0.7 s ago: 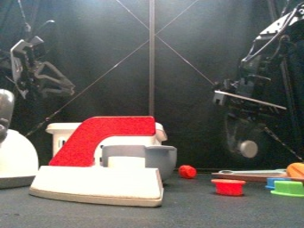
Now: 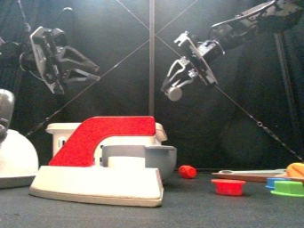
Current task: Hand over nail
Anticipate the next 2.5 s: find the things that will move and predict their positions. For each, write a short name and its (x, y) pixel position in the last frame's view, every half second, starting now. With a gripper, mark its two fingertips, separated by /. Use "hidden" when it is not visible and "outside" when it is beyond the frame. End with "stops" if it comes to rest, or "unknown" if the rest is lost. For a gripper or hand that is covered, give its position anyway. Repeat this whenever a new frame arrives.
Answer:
gray toy nail: (174, 93) (154, 80) (142, 73) (135, 72) (133, 74) (132, 75)
left gripper: (99, 68)/(100, 78) (121, 58)/(123, 78) (137, 56)/(141, 82) (143, 58)/(146, 83) (143, 62)/(145, 80) (142, 66)/(143, 77)
right gripper: (162, 90)/(168, 94) (143, 76)/(148, 80) (131, 67)/(135, 72) (125, 65)/(129, 71) stops

